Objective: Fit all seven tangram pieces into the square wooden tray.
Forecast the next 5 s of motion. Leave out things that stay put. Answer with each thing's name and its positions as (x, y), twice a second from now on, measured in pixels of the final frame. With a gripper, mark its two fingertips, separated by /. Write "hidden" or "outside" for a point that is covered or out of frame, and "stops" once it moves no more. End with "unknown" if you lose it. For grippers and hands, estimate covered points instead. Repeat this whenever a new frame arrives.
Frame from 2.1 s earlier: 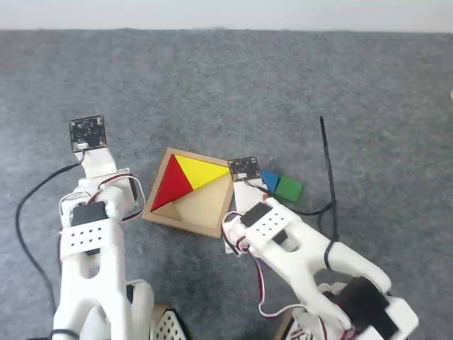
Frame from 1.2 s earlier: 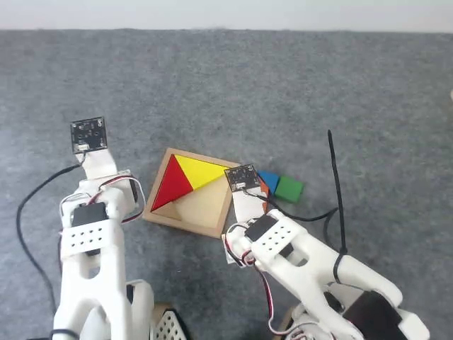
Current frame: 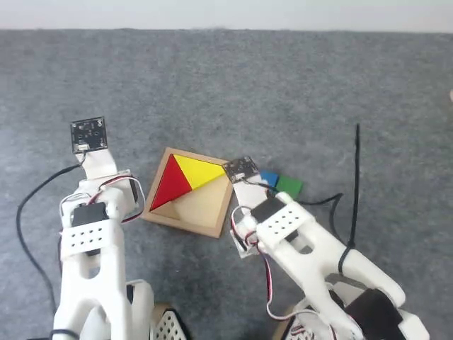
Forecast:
left gripper: (112, 205)/(126, 203) (110, 205)/(125, 203) (91, 210)/(105, 206) (91, 210)/(105, 206) (91, 210)/(105, 206) (150, 200)/(164, 202) (143, 188)/(157, 190) (90, 189)/(104, 186) stops
right gripper: (249, 226)/(265, 220) (237, 214)/(245, 199) (212, 218)/(212, 201) (202, 217)/(200, 199) (222, 205)/(226, 184) (255, 206)/(268, 197) (245, 215)/(253, 207) (216, 215)/(220, 209) (211, 208)/(215, 203) (214, 203)/(217, 197) (204, 203)/(207, 196)

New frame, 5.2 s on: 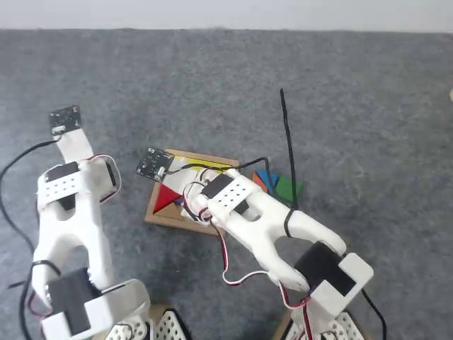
purple triangle: (197, 205) (201, 208) (203, 208) hidden hidden hidden hidden hidden hidden (207, 220) (207, 220)
right gripper: (200, 203)/(204, 196) (206, 203)/(206, 195) (215, 203)/(215, 196) (209, 204)/(210, 197) (205, 206)/(207, 199) (207, 212)/(209, 205) (196, 221)/(201, 214) (204, 215)/(208, 209) (221, 204)/(226, 200) (234, 195)/(240, 192) (231, 187)/(238, 184)

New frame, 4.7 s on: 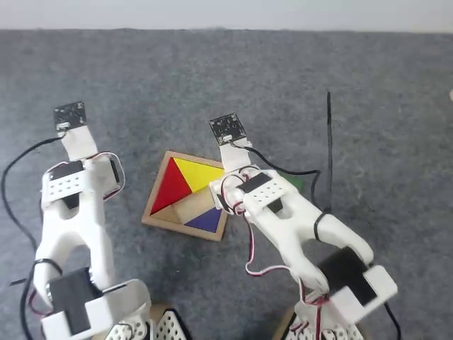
square wooden tray: (192, 195) (192, 195) (205, 206) stops
large red triangle: (171, 188) (171, 188) (182, 210) stops
large yellow triangle: (200, 174) (198, 174) (198, 184) stops
small tan triangle: (168, 215) (168, 215) (194, 236) stops
purple triangle: (207, 220) (207, 220) (232, 220) stops
right gripper: (232, 194)/(239, 191) (231, 183)/(237, 180) (235, 176)/(241, 173) (250, 180)/(258, 174) (267, 197)/(278, 186) (283, 201)/(295, 180) (285, 199)/(296, 176) (287, 195)/(298, 173) (290, 191)/(300, 170) (291, 190)/(300, 170) (293, 188)/(302, 167)

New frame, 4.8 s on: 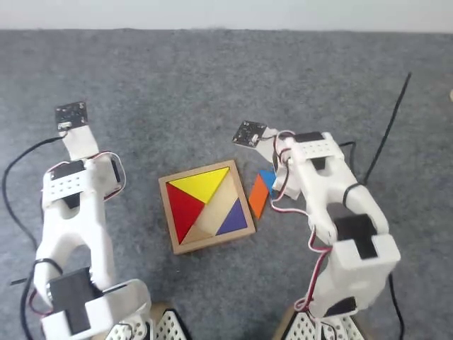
green square: hidden hidden hidden hidden hidden hidden (217, 210) hidden (217, 210) (212, 217) (208, 222)
small blue triangle: (269, 180) (269, 180) hidden (253, 177) (253, 177) (253, 177) (253, 177) (253, 177) hidden (253, 177) hidden
right gripper: (292, 190)/(301, 169) (295, 184)/(304, 164) (267, 192)/(278, 172) (230, 208)/(242, 189) (211, 218)/(223, 199) (212, 219)/(225, 198) (222, 218)/(235, 199) (220, 222)/(229, 208) (225, 212)/(231, 203) (224, 208)/(229, 202) (227, 206)/(232, 200)

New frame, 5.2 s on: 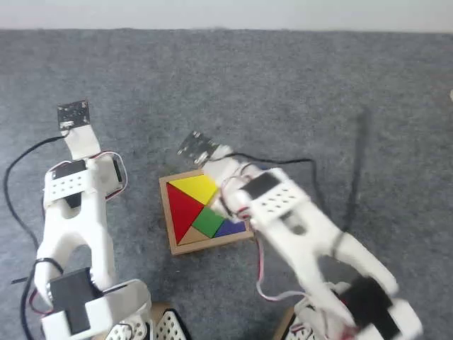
small blue triangle: hidden hidden (251, 179) (249, 179) (246, 178) (245, 185) (230, 204) (229, 203) (229, 203) (227, 201) (223, 202)
right gripper: (232, 203)/(238, 196) (247, 189)/(260, 183) (247, 178)/(266, 177) (240, 176)/(258, 179) (241, 173)/(251, 175) (240, 180)/(250, 180) (223, 202)/(233, 197) (219, 204)/(232, 197) (223, 200)/(237, 194) (229, 190)/(242, 185) (236, 193)/(250, 188)

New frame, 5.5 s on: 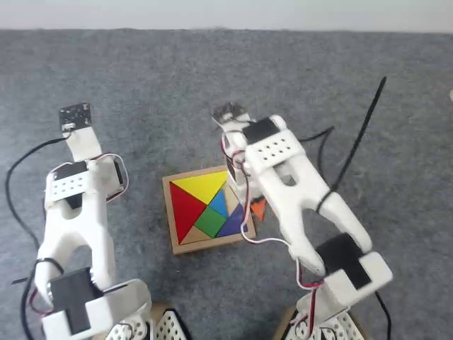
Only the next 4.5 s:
orange parallelogram: (257, 199) (257, 199) (257, 199) (257, 198) (257, 198) (260, 194) (264, 191) (251, 190) (231, 195) (231, 194)
right gripper: (243, 196)/(258, 191) (253, 188)/(268, 183) (242, 194)/(267, 195) (244, 194)/(266, 195) (246, 194)/(266, 195) (250, 191)/(269, 191) (253, 188)/(272, 187) (239, 189)/(258, 183) (221, 193)/(239, 186) (220, 193)/(239, 186)

